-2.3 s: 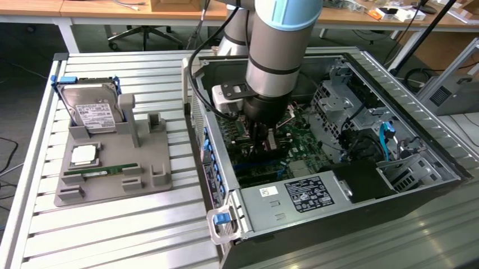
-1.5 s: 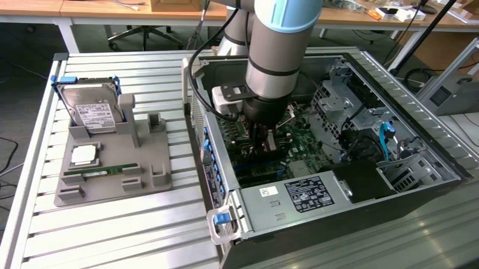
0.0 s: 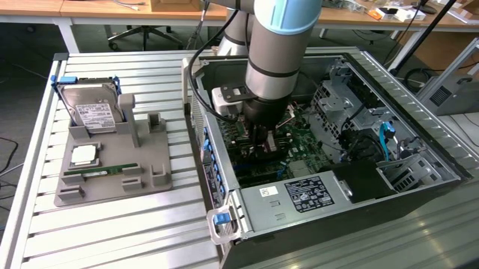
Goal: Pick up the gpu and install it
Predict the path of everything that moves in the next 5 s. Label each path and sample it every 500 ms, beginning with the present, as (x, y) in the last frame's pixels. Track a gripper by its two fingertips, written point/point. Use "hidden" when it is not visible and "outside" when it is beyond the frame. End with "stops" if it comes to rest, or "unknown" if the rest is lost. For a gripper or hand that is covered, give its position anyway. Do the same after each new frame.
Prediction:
gripper: (252, 148)/(255, 155) (251, 144)/(256, 158) (251, 143)/(257, 156) (253, 135)/(258, 149) (255, 135)/(256, 137) (261, 135)/(261, 135) (273, 133)/(273, 133) (278, 133)/(278, 133) stops

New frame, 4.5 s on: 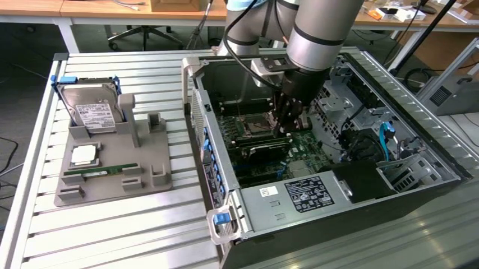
gripper: (279, 132)/(279, 133) (279, 132)/(279, 133) (274, 133)/(274, 134) (270, 134)/(270, 134) (267, 135)/(267, 135) (264, 135)/(264, 135) (261, 136)/(262, 136) (257, 137)/(258, 138) (256, 139)/(256, 139) (254, 140)/(254, 141) (250, 142)/(250, 142)

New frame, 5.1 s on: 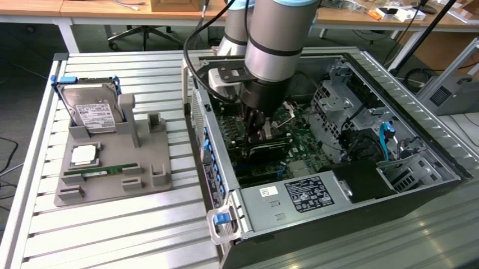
gripper: (249, 142)/(249, 142) (246, 143)/(246, 143) (243, 144)/(243, 144) (243, 144)/(243, 145) (243, 145)/(243, 145) (243, 145)/(243, 146) (243, 145)/(243, 145) (243, 144)/(243, 144) (243, 145)/(243, 145) (243, 150)/(243, 150) (243, 151)/(243, 151)

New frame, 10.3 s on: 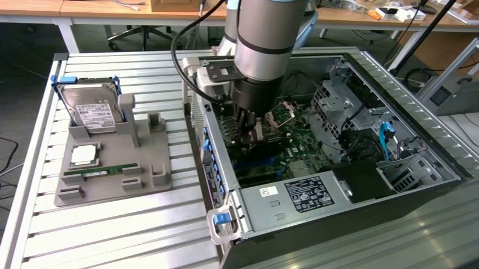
gripper: (242, 143)/(242, 143) (244, 140)/(245, 140) (254, 139)/(254, 139) (263, 138)/(263, 138) (262, 138)/(263, 138) (260, 133)/(265, 143) (260, 130)/(266, 145) (259, 128)/(265, 143) (257, 131)/(265, 145) stops

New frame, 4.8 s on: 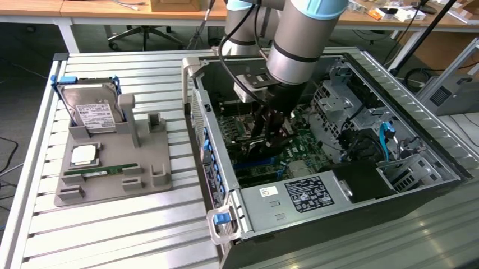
black graphics card: (257, 152) (257, 152) (257, 152) (257, 152) (257, 148) (258, 146) (260, 144) (260, 142) (260, 139) (261, 135) (262, 132)
gripper: (256, 133)/(265, 146) (255, 135)/(264, 149) (254, 137)/(263, 151) (254, 138)/(262, 150) (256, 140)/(261, 146) (259, 136)/(263, 142) (261, 136)/(265, 142) (262, 134)/(265, 141) (263, 132)/(266, 138) (264, 127)/(268, 134) (266, 122)/(270, 129)

